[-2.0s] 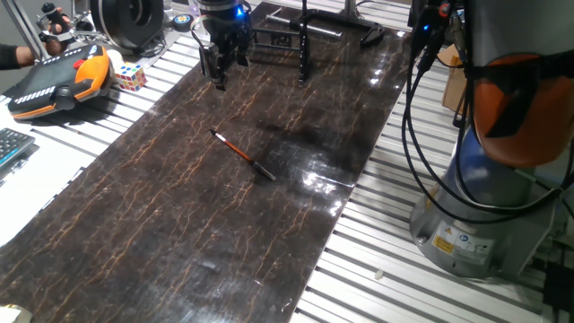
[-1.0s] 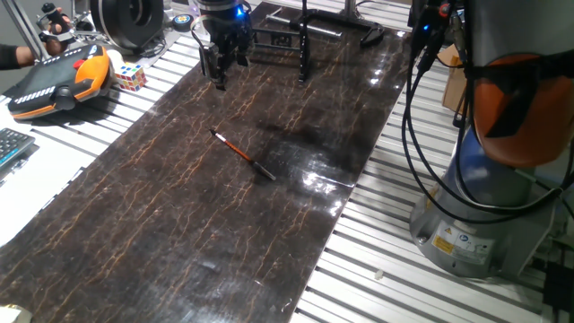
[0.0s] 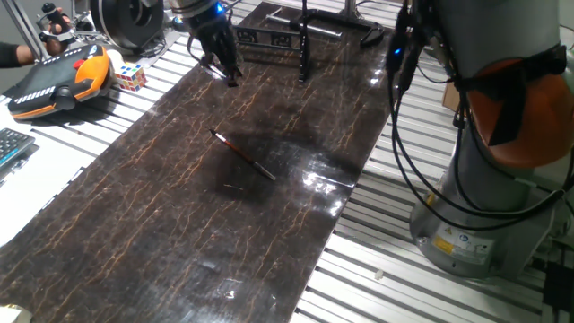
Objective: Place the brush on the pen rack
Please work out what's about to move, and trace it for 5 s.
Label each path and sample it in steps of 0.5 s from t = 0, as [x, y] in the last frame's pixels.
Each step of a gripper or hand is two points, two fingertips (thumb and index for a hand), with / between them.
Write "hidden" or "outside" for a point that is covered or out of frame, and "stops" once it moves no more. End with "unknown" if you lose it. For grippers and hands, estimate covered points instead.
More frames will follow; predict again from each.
robot gripper: [233, 86]/[239, 75] [234, 84]/[237, 75] [234, 83]/[238, 77] [233, 83]/[239, 80] [227, 96]/[236, 91] [225, 111]/[236, 104] [224, 130]/[238, 121] [223, 139]/[239, 129] [223, 140]/[239, 130] [223, 142]/[239, 132] [224, 147]/[240, 138]
human hand: [56, 39]/[62, 20] [54, 37]/[61, 18] [44, 24]/[54, 8] outside outside outside [44, 21]/[55, 4] [43, 20]/[54, 3] [39, 13]/[49, 1] [35, 9]/[44, 0] [38, 13]/[48, 1]

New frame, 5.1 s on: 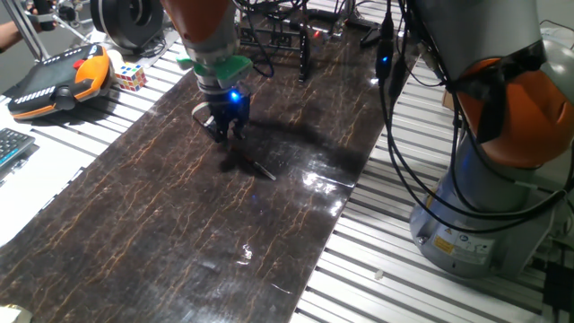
red-handled calligraphy brush: [243, 155] [243, 155] [245, 156] [247, 156] [248, 155] [247, 151] [249, 130] [251, 110] [252, 91] [253, 83] [252, 86]
robot gripper: [224, 148]/[240, 139] [228, 156]/[244, 148] [230, 155]/[242, 149] [232, 155]/[241, 150] [234, 153]/[239, 150] [233, 148]/[239, 144] [236, 127]/[241, 123] [238, 107]/[243, 103] [240, 89]/[245, 85] [241, 80]/[247, 76] [241, 80]/[247, 76]

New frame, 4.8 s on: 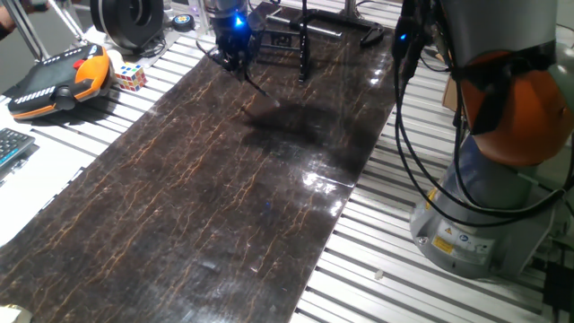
red-handled calligraphy brush: [253, 84] [252, 88] [252, 86] [254, 81] [273, 49] [278, 41] [281, 34] [284, 29] [288, 23] [295, 18] [306, 10]
robot gripper: [241, 80]/[247, 76] [241, 79]/[247, 76] [243, 76]/[248, 72] [246, 70]/[251, 67] [264, 39]/[269, 37] [267, 30]/[272, 27] [270, 24]/[275, 21] [273, 19]/[278, 17] [276, 14]/[282, 12] outside outside

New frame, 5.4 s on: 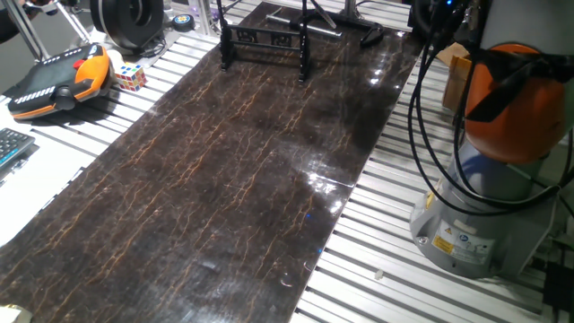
red-handled calligraphy brush: [314, 4] [312, 7] [310, 10] [309, 13] [310, 16] [311, 19] stops

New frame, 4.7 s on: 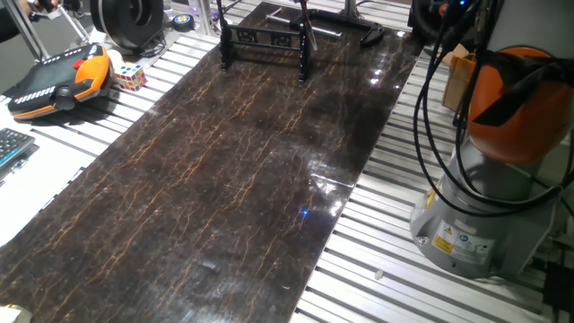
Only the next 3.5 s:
robot gripper: [300, 8]/[306, 6] [300, 7]/[305, 5] [299, 6]/[304, 4] [297, 6]/[306, 3] [292, 6]/[310, 1] [291, 5]/[311, 0] [283, 5]/[304, 0] [271, 15]/[291, 6]
human hand: [40, 10]/[56, 3] [40, 9]/[56, 3] [40, 9]/[56, 3] [40, 9]/[56, 3] [40, 9]/[56, 3] [40, 9]/[56, 3] [33, 8]/[45, 3] [28, 12]/[39, 6]

